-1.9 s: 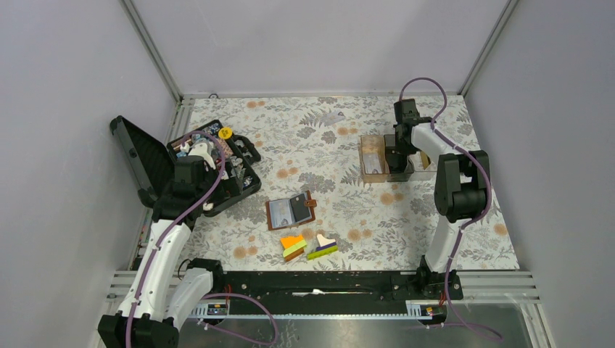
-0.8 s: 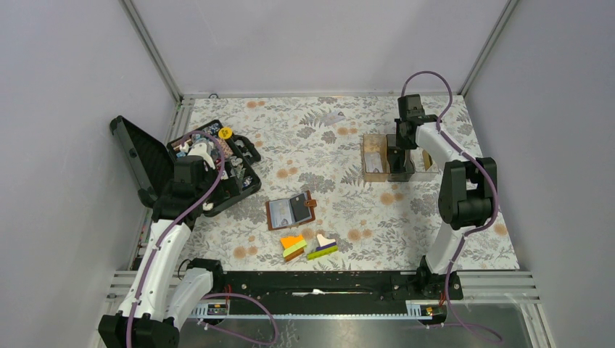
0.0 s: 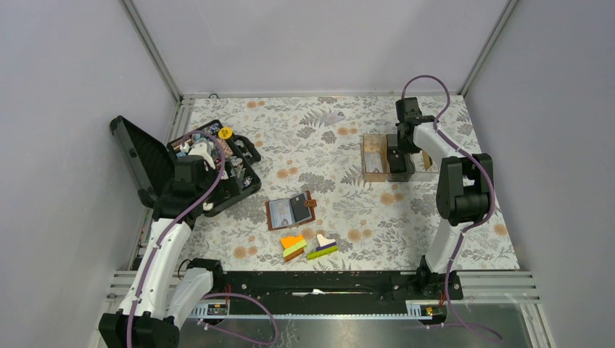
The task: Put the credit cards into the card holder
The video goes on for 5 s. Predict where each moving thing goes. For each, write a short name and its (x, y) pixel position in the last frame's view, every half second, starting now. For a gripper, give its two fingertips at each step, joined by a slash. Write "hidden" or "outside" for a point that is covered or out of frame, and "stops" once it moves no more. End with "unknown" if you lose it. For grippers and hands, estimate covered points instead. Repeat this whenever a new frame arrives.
robot's right gripper: (409, 152)/(412, 152) (410, 152)/(417, 152) (425, 152)/(439, 153) (427, 154)/(442, 155) (432, 155)/(443, 155) (434, 155)/(438, 155) (433, 154)/(435, 154) (431, 154)/(444, 154) stops

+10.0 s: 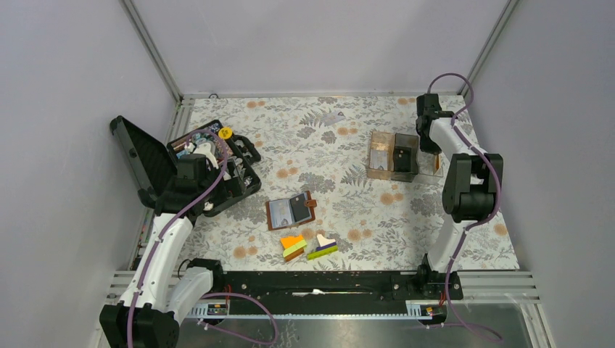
gold card with black stripe: (435, 162) (435, 155) (416, 147) (347, 173) (318, 195) (307, 210) (292, 194) (261, 184) (246, 184) stops
robot's left gripper: (217, 192)/(244, 185) (217, 192)/(244, 185) (238, 190)/(263, 189) (290, 192)/(304, 196) (301, 207)/(305, 213) (302, 209)/(304, 211) (296, 201)/(297, 201) (255, 181)/(255, 181) (242, 182)/(242, 182) stops
robot's right gripper: (438, 153)/(438, 153) (439, 142)/(439, 142) (418, 141)/(418, 141) (350, 172)/(350, 172) (323, 196)/(323, 196) (313, 208)/(313, 208) (311, 209)/(317, 204) (317, 199)/(331, 198) (305, 199)/(321, 196) (307, 199)/(323, 194) (308, 204)/(320, 201)

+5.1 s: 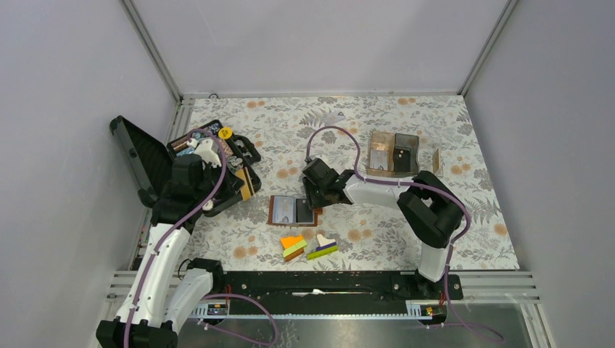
gold card with black stripe: (246, 184) (256, 193) (265, 200) (271, 203) (271, 210) stops
robot's left gripper: (242, 181)/(242, 181) (254, 191)/(254, 191) (265, 200)/(265, 200) (268, 201)/(268, 200) (268, 207)/(268, 207) (268, 212)/(269, 212) stops
robot's right gripper: (309, 205)/(319, 202) (315, 203)/(318, 203) (321, 210)/(325, 209) (329, 201)/(329, 201) (322, 204)/(332, 202) (312, 209)/(319, 208) (315, 213)/(322, 212) (318, 216)/(324, 215) (317, 216)/(322, 216) (307, 208)/(310, 208) (283, 211)/(290, 210)

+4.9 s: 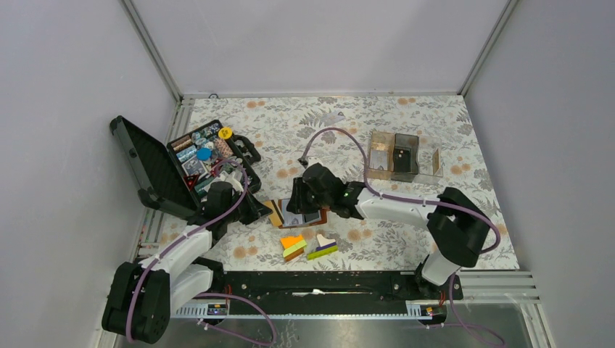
robot's right gripper: (287, 208)/(293, 208) (289, 213)/(298, 211) (311, 205)/(320, 203) (313, 203)/(321, 202) (312, 202)/(317, 202) (313, 204)/(318, 203) (315, 205)/(320, 204) (317, 210)/(323, 209) (316, 210)/(323, 209) (314, 212)/(320, 211) (302, 209)/(307, 208)

